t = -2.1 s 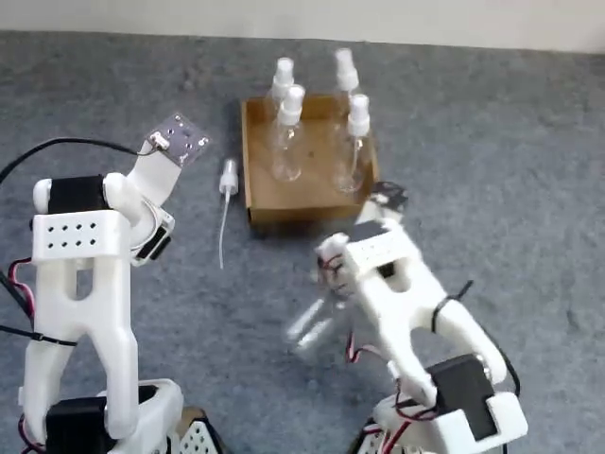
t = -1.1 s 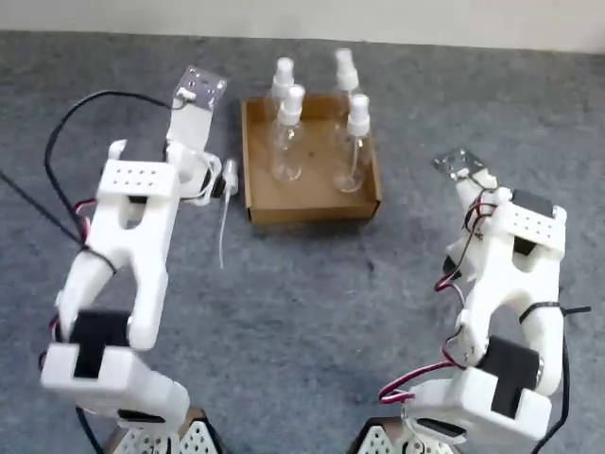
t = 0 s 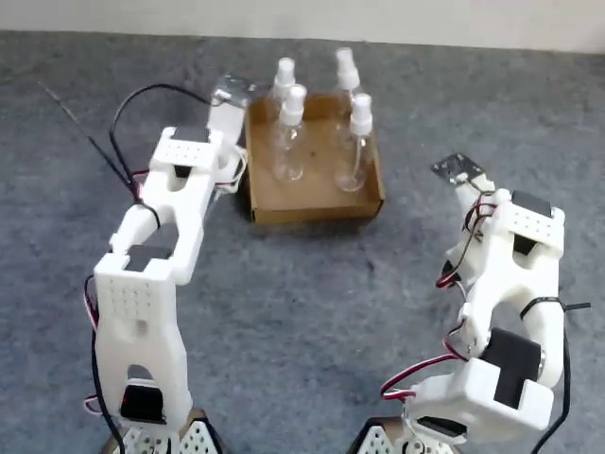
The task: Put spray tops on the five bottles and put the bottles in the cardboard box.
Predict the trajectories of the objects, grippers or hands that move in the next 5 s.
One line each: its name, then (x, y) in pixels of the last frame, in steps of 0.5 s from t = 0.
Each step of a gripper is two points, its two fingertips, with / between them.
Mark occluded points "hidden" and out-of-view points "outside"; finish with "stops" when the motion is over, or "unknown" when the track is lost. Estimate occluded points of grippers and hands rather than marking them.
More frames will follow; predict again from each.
white spray top with tube: hidden hidden hidden (180, 214) hidden (164, 222) (176, 260) (176, 260) (172, 254) (152, 223) (132, 192)
left gripper: (210, 180)/(233, 187) (200, 182)/(220, 190) (189, 185)/(206, 192) (179, 187)/(194, 195) (177, 182)/(192, 189) (164, 187)/(181, 192) (177, 215)/(195, 219) (177, 215)/(195, 219) (168, 209)/(188, 212) (125, 178)/(155, 172) (81, 148)/(122, 133)
right gripper: (457, 275)/(488, 264) (455, 278)/(486, 267) (453, 281)/(485, 270) (452, 284)/(483, 272) (452, 284)/(483, 272) (452, 284)/(483, 272) (453, 289)/(485, 277) (457, 292)/(488, 282) (443, 275)/(474, 268) (339, 284)/(370, 267) (236, 293)/(266, 266)

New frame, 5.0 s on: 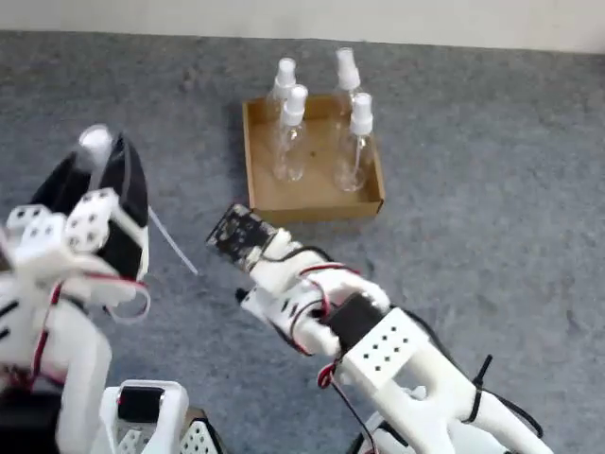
clear plastic bottle: hidden hidden (257, 291) (257, 291) (258, 295) (259, 298) hidden hidden hidden (268, 282) (269, 274)
white spray top with tube: (132, 192) (141, 187) (147, 183) (150, 181) (169, 202) (188, 222) (215, 239) (237, 249) (245, 251) (251, 241) (252, 227)
left gripper: (81, 148)/(122, 133) (90, 147)/(127, 132) (96, 146)/(132, 129) (97, 145)/(135, 126) (125, 164)/(158, 149) (152, 184)/(181, 173) (184, 201)/(212, 194) (209, 212)/(238, 209) (213, 217)/(248, 217) (198, 215)/(240, 217) (176, 211)/(217, 211)
right gripper: (236, 293)/(266, 266) (226, 294)/(261, 265) (220, 294)/(258, 264) (220, 295)/(258, 265) (222, 299)/(260, 268) (223, 304)/(261, 272) (224, 302)/(262, 271) (228, 296)/(266, 266) (237, 291)/(275, 262) (238, 279)/(280, 254) (236, 266)/(283, 246)

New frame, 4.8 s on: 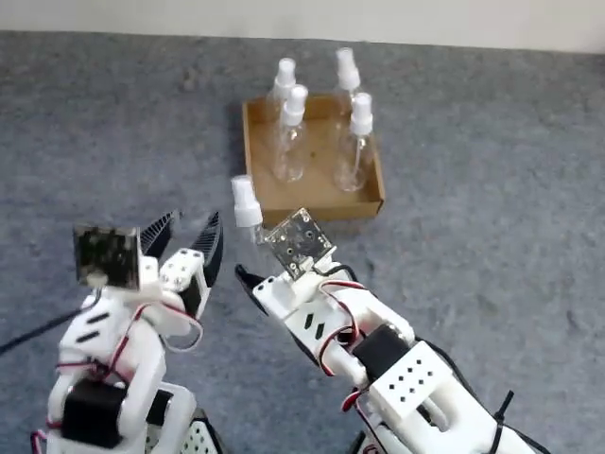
clear plastic bottle: (269, 274) (269, 274) (272, 279) (272, 279) (273, 279) (272, 279) (274, 282) (273, 280) (274, 281) (282, 255) (293, 210)
white spray top with tube: (253, 227) (251, 227) (253, 234) (253, 234) (259, 236) (256, 236) (257, 241) (256, 238) (257, 243) (269, 218) (288, 170)
left gripper: (176, 211)/(217, 211) (177, 210)/(216, 212) (159, 185)/(203, 183) (176, 157)/(220, 155) (196, 198)/(240, 205) (183, 156)/(228, 160) (185, 168)/(229, 174) (185, 158)/(229, 161) (189, 166)/(233, 172) (191, 189)/(235, 198) (190, 213)/(235, 223)
right gripper: (236, 267)/(283, 246) (236, 266)/(283, 246) (239, 272)/(285, 251) (239, 272)/(285, 251) (240, 271)/(286, 251) (239, 271)/(285, 251) (240, 276)/(286, 253) (239, 273)/(286, 251) (241, 276)/(287, 253) (251, 252)/(298, 231) (266, 208)/(314, 191)

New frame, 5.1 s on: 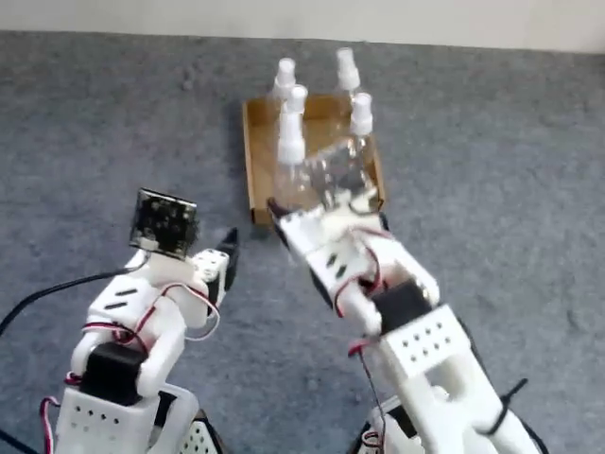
clear plastic bottle: (295, 201) (270, 180) (279, 203) (282, 186) (266, 208) (288, 181) (296, 156) (295, 159) (291, 166) (284, 188) (302, 214)
white spray top with tube: (292, 161) (264, 127) (273, 153) (280, 136) (264, 163) (291, 140) hidden hidden hidden hidden hidden
white spray top with tube: (293, 119) hidden hidden hidden (293, 119) (293, 119) hidden (312, 108) (330, 113) (349, 142) (343, 149)
clear bottle with spray top: (346, 98) (346, 98) (346, 98) (346, 98) (346, 98) (346, 98) (346, 98) (346, 98) (347, 95) (348, 84) (343, 89)
left gripper: (190, 218)/(235, 228) (212, 215)/(274, 231) (199, 203)/(262, 219) (199, 209)/(263, 226) (213, 208)/(274, 239) (205, 206)/(268, 230) (155, 194)/(204, 198) (150, 196)/(192, 197) (151, 198)/(193, 199) (151, 198)/(193, 199) (159, 197)/(200, 200)
right gripper: (269, 200)/(317, 184) (246, 178)/(292, 159) (252, 201)/(301, 181) (252, 175)/(304, 159) (234, 194)/(286, 177) (255, 170)/(308, 156) (270, 152)/(316, 139) (269, 155)/(312, 142) (265, 163)/(308, 148) (258, 188)/(300, 169) (292, 217)/(334, 194)

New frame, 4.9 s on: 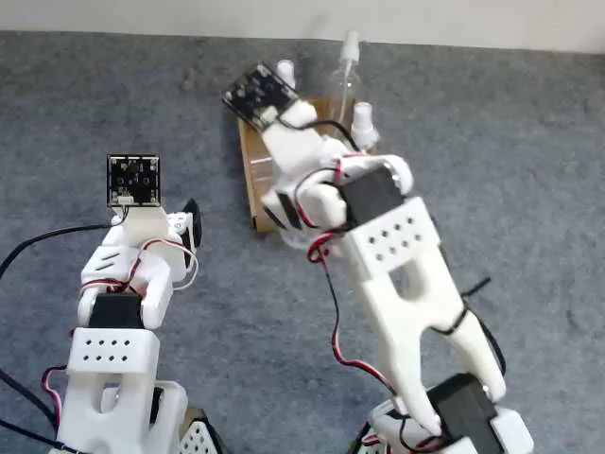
clear plastic bottle: (302, 214) hidden hidden hidden hidden (458, 223) stops
white spray top with tube: (343, 149) (343, 149) (343, 149) (343, 149) (343, 149) (343, 149) (343, 153) (337, 140) (336, 135) (340, 131) (352, 126)
left gripper: (151, 198)/(193, 199) (192, 192)/(231, 204) (233, 187)/(269, 209) (256, 168)/(287, 197) (264, 160)/(292, 191) (269, 154)/(295, 187) (270, 159)/(291, 190) (270, 166)/(288, 193) (269, 163)/(287, 189) (267, 162)/(284, 188) (263, 165)/(280, 191)
right gripper: (276, 216)/(319, 192) (355, 220)/(395, 204) (435, 225)/(472, 217) (434, 219)/(472, 211) (434, 216)/(473, 210) (434, 214)/(474, 210) stops

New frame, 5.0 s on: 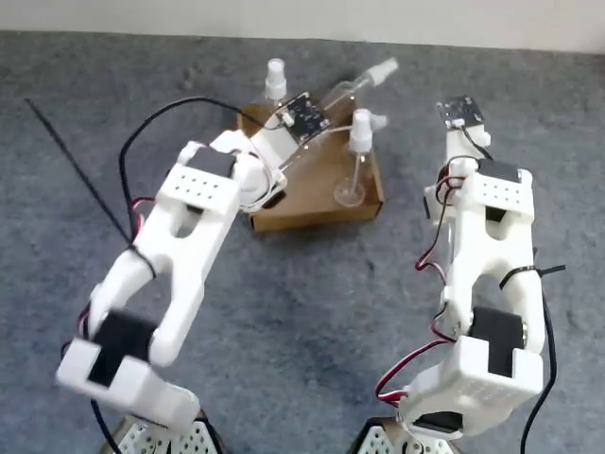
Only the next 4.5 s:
clear plastic bottle: (458, 223) (450, 220) (442, 218) (433, 213) (427, 210) stops
clear plastic bottle: (288, 162) (236, 193) (184, 224) (184, 247) (179, 259) (172, 256) (166, 252) stops
white spray top with tube: (352, 126) (362, 137) (372, 149) stops
clear bottle with spray top: (342, 98) (337, 111) (333, 123) stops
left gripper: (263, 165)/(280, 191) (213, 198)/(237, 223) (163, 232)/(195, 255) (160, 253)/(202, 270) (154, 265)/(203, 276) (147, 264)/(196, 271) (140, 263)/(190, 270) stops
right gripper: (432, 211)/(474, 208) (428, 204)/(475, 201) (423, 197)/(475, 195) (423, 181)/(480, 183) (404, 170)/(468, 170) (368, 191)/(447, 179) (324, 192)/(411, 174) (305, 186)/(388, 168) stops

